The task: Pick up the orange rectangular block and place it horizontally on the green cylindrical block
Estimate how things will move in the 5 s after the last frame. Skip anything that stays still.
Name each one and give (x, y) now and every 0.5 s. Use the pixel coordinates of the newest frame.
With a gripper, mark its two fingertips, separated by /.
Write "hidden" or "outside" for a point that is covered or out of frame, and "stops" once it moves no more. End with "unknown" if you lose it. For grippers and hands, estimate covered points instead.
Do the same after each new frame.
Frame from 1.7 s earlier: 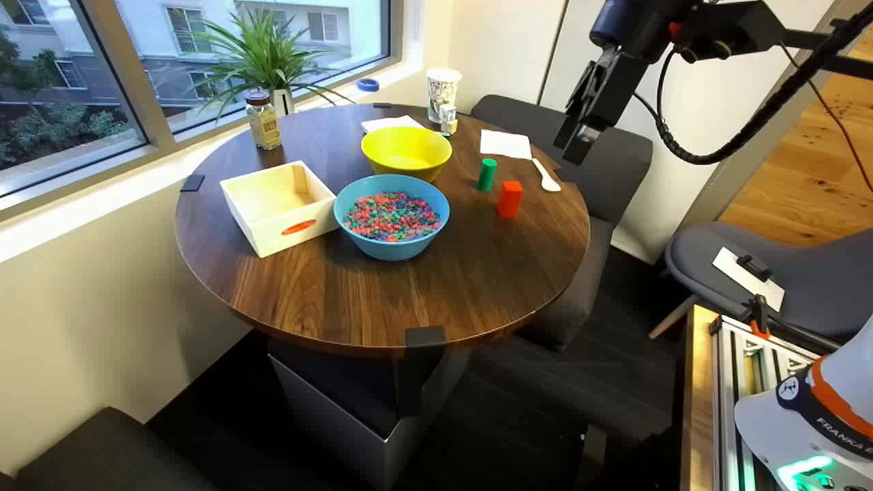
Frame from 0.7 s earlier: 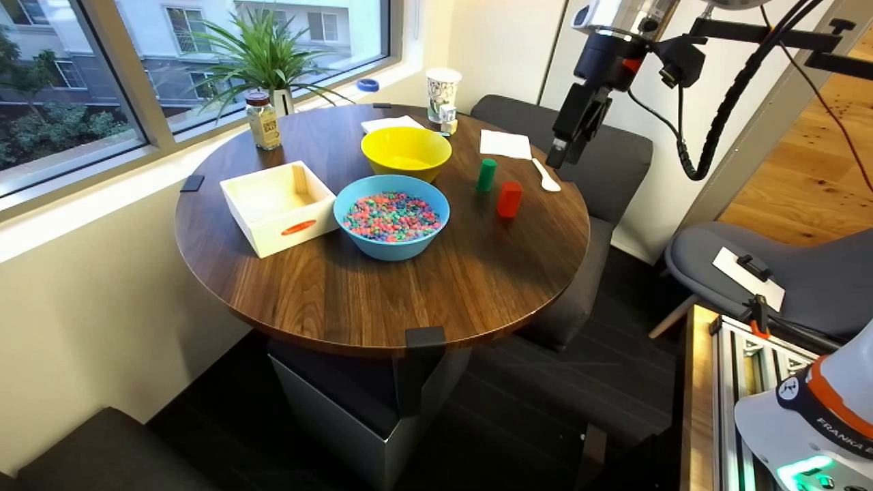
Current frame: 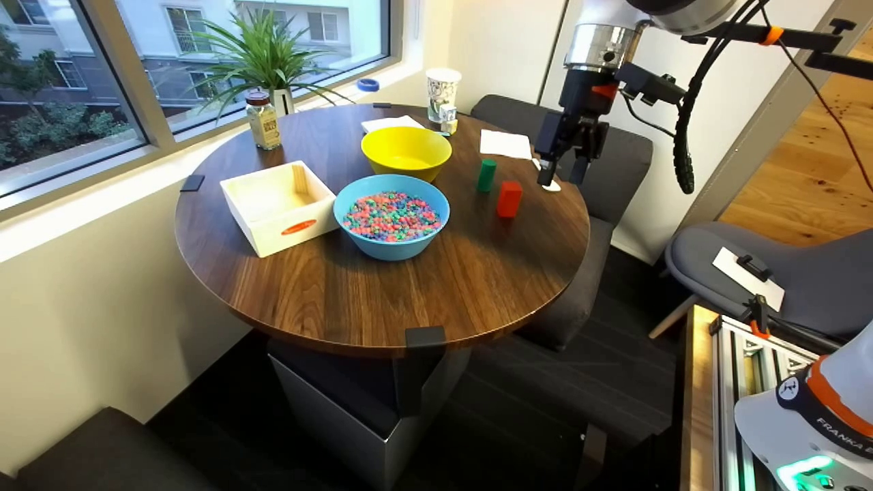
orange rectangular block: (509, 199) (509, 199) (509, 199) (509, 199) (509, 199) (509, 199) (509, 199) (508, 200) (507, 194) (512, 178) (516, 161)
gripper: (574, 184)/(546, 186) (574, 187)/(544, 187) (558, 185)/(527, 184) (542, 186)/(510, 185) (536, 188)/(501, 187) (533, 188)/(494, 186) (530, 193)/(491, 190) (517, 201)/(500, 200) (514, 200)/(499, 200) (525, 177)/(511, 179) (523, 160)/(509, 164)

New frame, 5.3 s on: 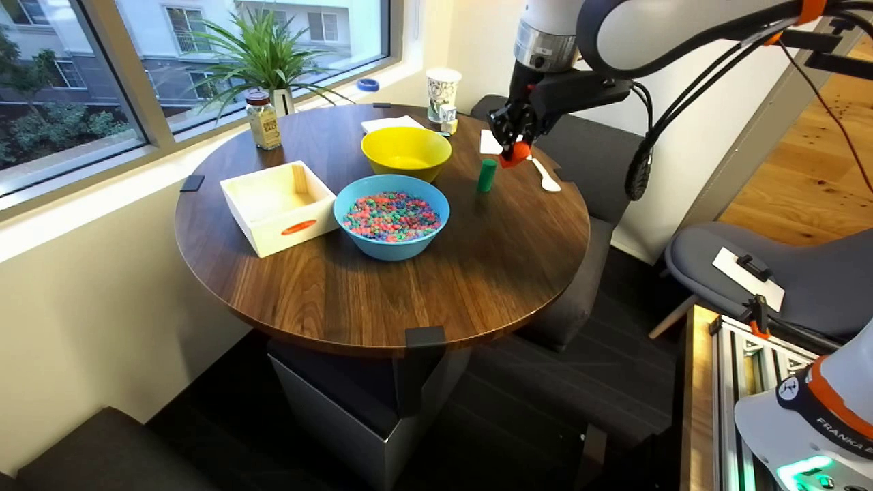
orange rectangular block: (514, 154) (511, 147) (507, 140) (501, 139) (498, 143) (495, 147) (492, 154) stops
gripper: (522, 152)/(507, 156) (521, 146)/(506, 149) (516, 141)/(501, 144) (511, 140)/(495, 143) (507, 146)/(492, 148) (502, 147)/(486, 150) (498, 151)/(482, 154) stops

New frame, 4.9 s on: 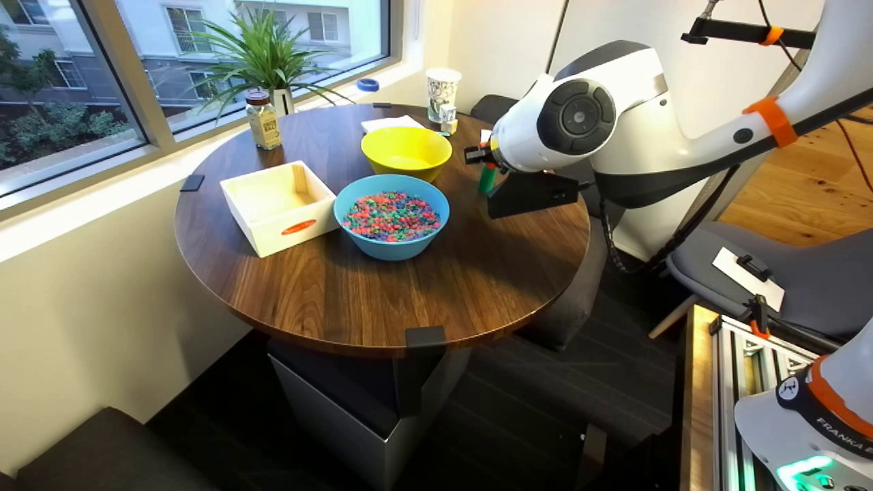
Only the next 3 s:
gripper: (497, 152)/(482, 155) (497, 152)/(481, 156) (497, 152)/(481, 156) (501, 152)/(478, 157) (512, 148)/(470, 155) (526, 128)/(480, 132) (546, 121)/(499, 120)

